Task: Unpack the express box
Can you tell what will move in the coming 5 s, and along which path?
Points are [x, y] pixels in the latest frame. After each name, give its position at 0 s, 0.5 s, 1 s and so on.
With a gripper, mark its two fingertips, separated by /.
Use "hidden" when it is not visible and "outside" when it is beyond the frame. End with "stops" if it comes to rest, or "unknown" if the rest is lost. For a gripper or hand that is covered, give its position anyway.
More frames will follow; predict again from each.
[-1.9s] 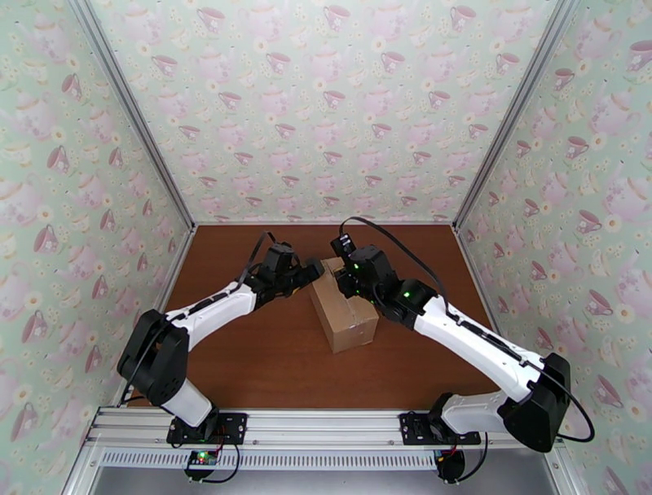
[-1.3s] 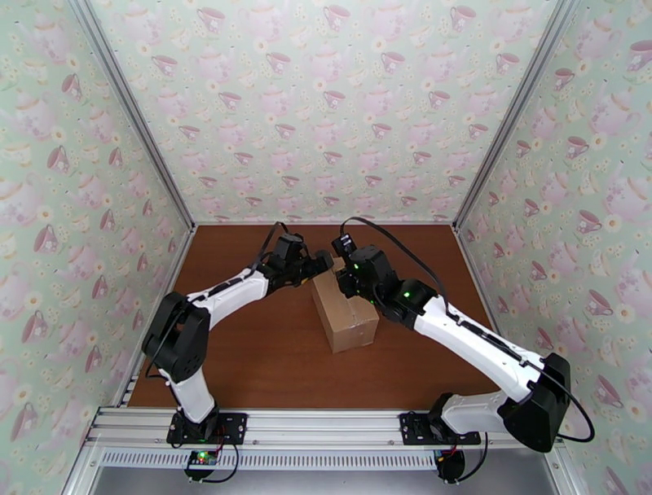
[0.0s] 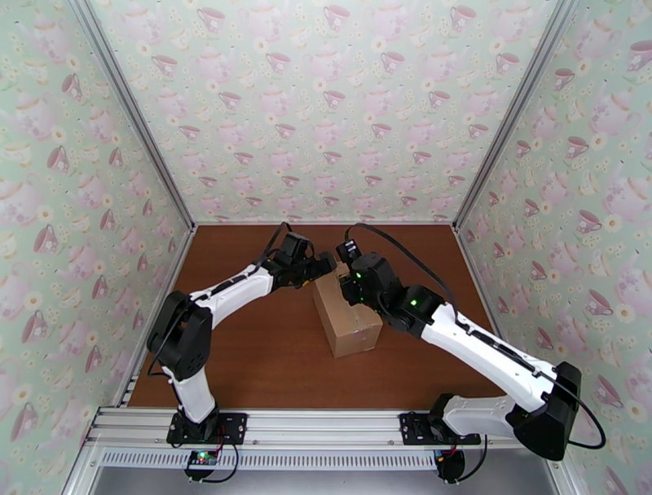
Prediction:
brown cardboard box: [346, 308] [345, 309] [344, 308] [343, 308] [342, 308] [337, 304] [332, 301] stops
yellow and black utility knife: [351, 286] [351, 289] [353, 291] [354, 293] [356, 295] [350, 295] [344, 294] [340, 293] [341, 294] [344, 297] [347, 299]
left gripper: [335, 262]/[317, 283] [335, 262]/[317, 283] [335, 260]/[317, 282] [335, 259]/[317, 282] [335, 258]/[317, 281] [328, 256]/[311, 280] [319, 257]/[303, 279] [312, 260]/[296, 281] [314, 263]/[298, 283] [319, 265]/[301, 286] [323, 267]/[304, 288]
right gripper: [344, 289]/[352, 282] [344, 292]/[352, 285] [346, 294]/[354, 287] [347, 296]/[355, 289] [348, 298]/[357, 291] [343, 298]/[351, 291] [337, 297]/[345, 290] [333, 296]/[341, 289] [334, 297]/[342, 290] [337, 300]/[345, 293] [340, 302]/[348, 295]

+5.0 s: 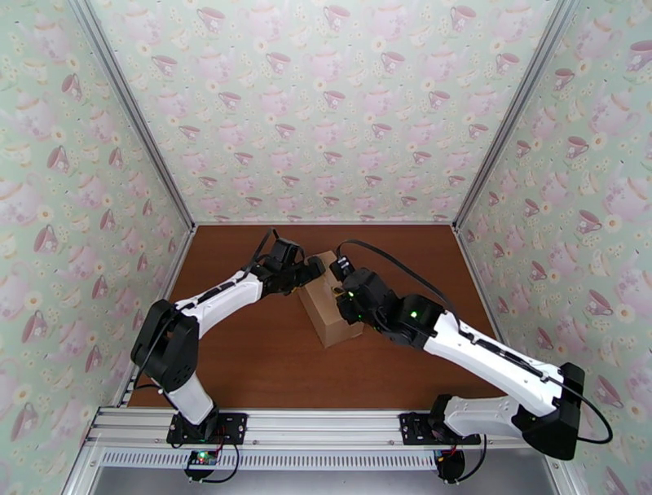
brown cardboard box: [330, 298] [329, 297] [330, 294] [330, 292] [329, 288] [329, 286] [326, 284] [324, 282] stops
yellow and black utility knife: [347, 299] [351, 302] [352, 302] [352, 302] [356, 304] [357, 305] [357, 307] [357, 308] [357, 308] hidden [412, 313]
left gripper: [323, 267]/[304, 288] [324, 265]/[304, 287] [325, 262]/[304, 285] [326, 260]/[305, 283] [324, 256]/[304, 280] [323, 255]/[304, 279] [319, 252]/[300, 277] [317, 251]/[297, 276] [315, 251]/[296, 275] [311, 249]/[292, 272] [303, 244]/[287, 265]
right gripper: [340, 302]/[348, 295] [344, 305]/[352, 298] [345, 306]/[353, 298] [345, 306]/[354, 298] [349, 307]/[357, 300] [350, 308]/[358, 301] [350, 310]/[359, 303] [351, 311]/[359, 304] [352, 311]/[360, 304] [366, 319]/[374, 312] [387, 316]/[397, 309]

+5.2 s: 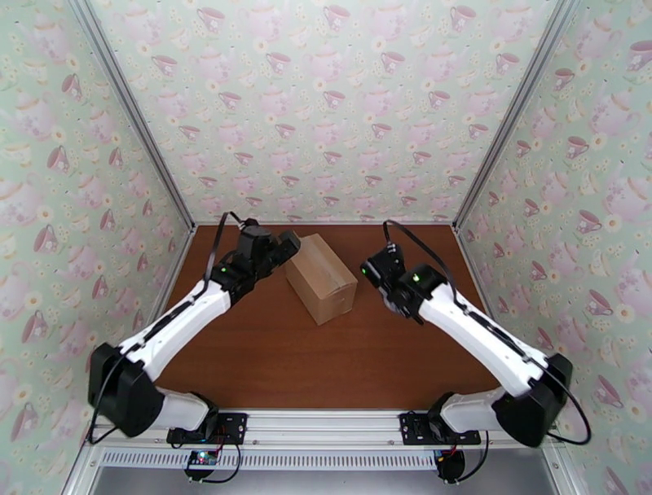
yellow and black utility knife: [412, 313] hidden hidden hidden hidden [409, 288] stops
left gripper: [298, 240]/[285, 262] [288, 253]/[274, 274] [277, 265]/[262, 286] [283, 269]/[267, 290] [299, 267]/[283, 288] [315, 265]/[300, 285] stops
right gripper: [396, 311]/[405, 305] [394, 302]/[400, 296] [391, 294]/[395, 287] [378, 281]/[381, 274] [358, 266]/[361, 257] [338, 252]/[341, 241] [325, 265]/[324, 254] [320, 272]/[316, 260] stops

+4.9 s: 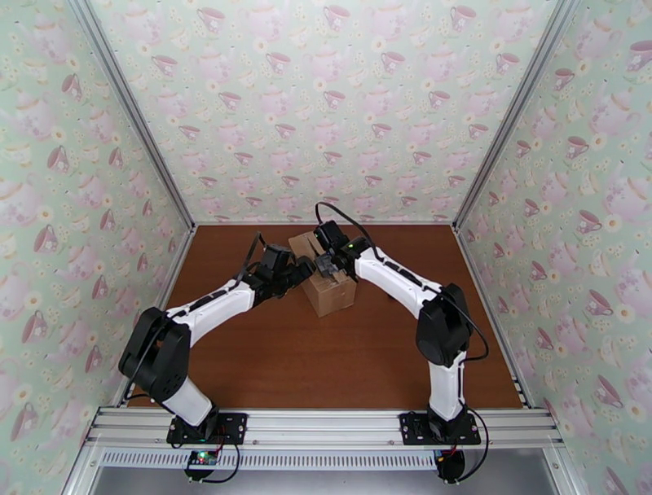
brown plush toy: hidden [328, 271] [325, 272] [321, 274] [317, 277] [317, 277] [313, 279] stops
left gripper: [313, 266]/[301, 284] [314, 266]/[301, 284] [309, 266]/[300, 284] [312, 262]/[307, 277] [319, 260]/[317, 272] [314, 267]/[313, 277] [304, 268]/[303, 278] [290, 273]/[290, 284] [281, 283]/[282, 294] [290, 293]/[291, 304] [308, 303]/[309, 314]
right gripper: [321, 274]/[316, 264] [340, 260]/[335, 247] [352, 264]/[348, 251] [358, 267]/[355, 254] [357, 270]/[354, 257] [357, 270]/[354, 257] [350, 255]/[348, 241] [332, 254]/[329, 241] [324, 260]/[321, 246] stops

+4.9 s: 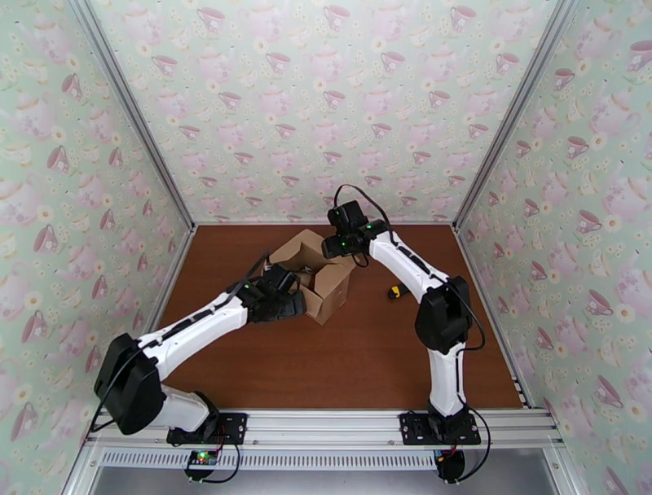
left gripper: [303, 300]/[304, 312] [322, 300]/[322, 312] [315, 283]/[315, 297] [303, 274]/[302, 289] [304, 267]/[300, 280] [296, 265]/[293, 277] [279, 259]/[276, 271] [264, 263]/[263, 275] [262, 270]/[261, 283] stops
right gripper: [325, 257]/[322, 244] [321, 257]/[317, 245] [322, 255]/[318, 242] [325, 259]/[321, 245] [325, 266]/[322, 252] [325, 268]/[322, 254] [326, 270]/[323, 256] [323, 271]/[319, 257] [314, 274]/[310, 261] [318, 282]/[312, 269] [333, 286]/[328, 272]

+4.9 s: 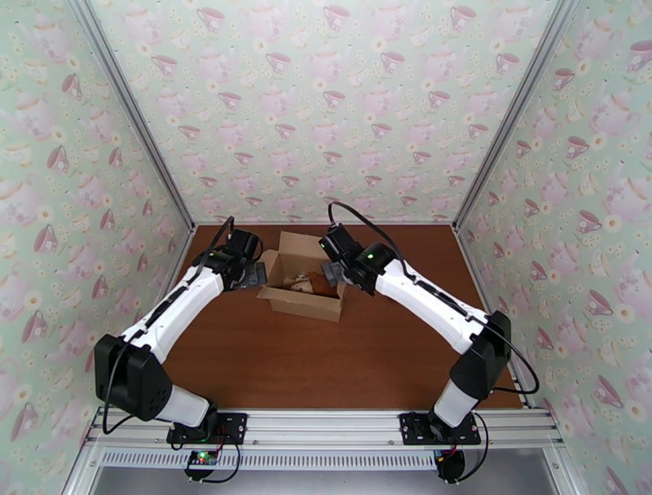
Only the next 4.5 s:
right gripper: [329, 283]/[324, 270] [347, 297]/[343, 282] [347, 293]/[344, 278] [343, 287]/[340, 273] [321, 278]/[316, 263] [301, 271]/[295, 256] [293, 278]/[288, 263] [292, 282]/[288, 268] [298, 281]/[295, 268] [300, 272]/[296, 259]

